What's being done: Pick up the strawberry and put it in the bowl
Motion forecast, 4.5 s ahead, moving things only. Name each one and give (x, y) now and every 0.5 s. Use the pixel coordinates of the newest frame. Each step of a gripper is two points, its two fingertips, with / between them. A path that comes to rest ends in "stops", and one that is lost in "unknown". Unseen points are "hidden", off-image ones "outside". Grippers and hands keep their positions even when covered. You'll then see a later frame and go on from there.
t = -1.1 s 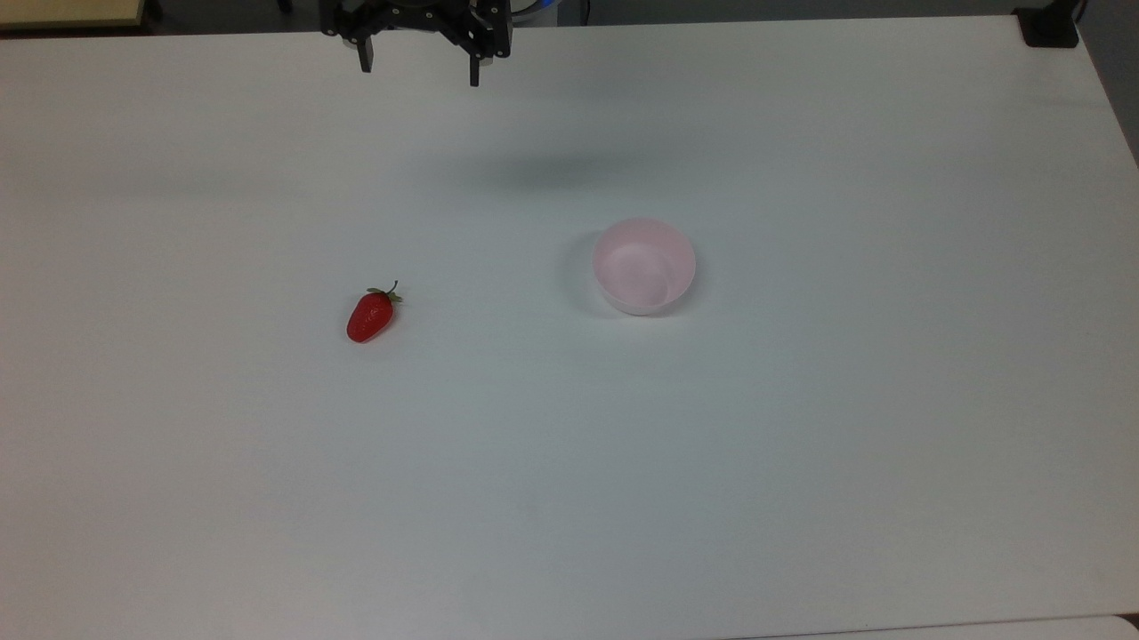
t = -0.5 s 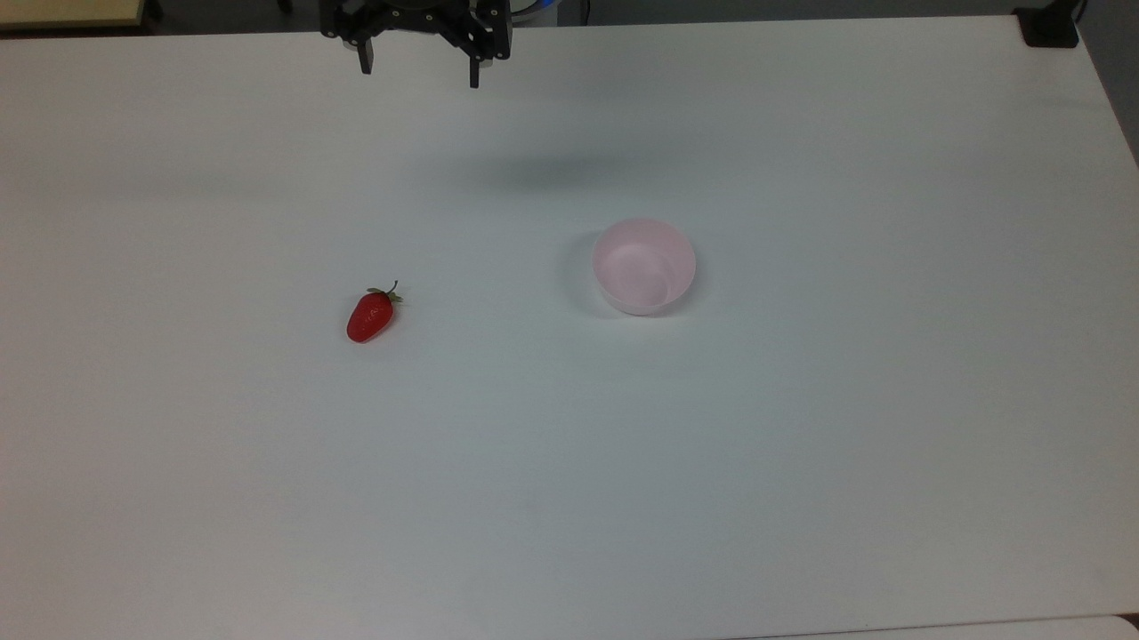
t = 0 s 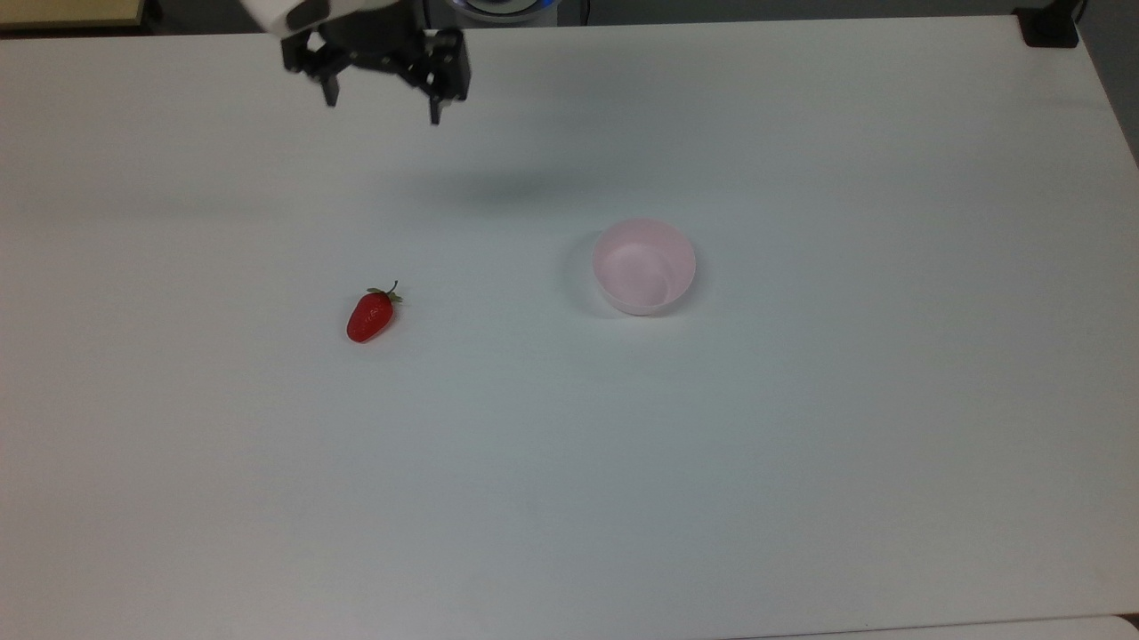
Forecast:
red strawberry: (372, 315) (372, 315) (372, 315) (372, 315) (375, 322) (425, 311) (534, 270) (637, 250) (632, 283) (632, 283)
gripper: (334, 99)/(432, 118) (294, 189)/(378, 217) (324, 254)/(382, 305) (341, 286)/(391, 334) (362, 308)/(391, 335) (398, 304)/(428, 326) (535, 257)/(573, 271) (638, 226)/(693, 240) (601, 208)/(686, 222) (480, 94)/(578, 110)

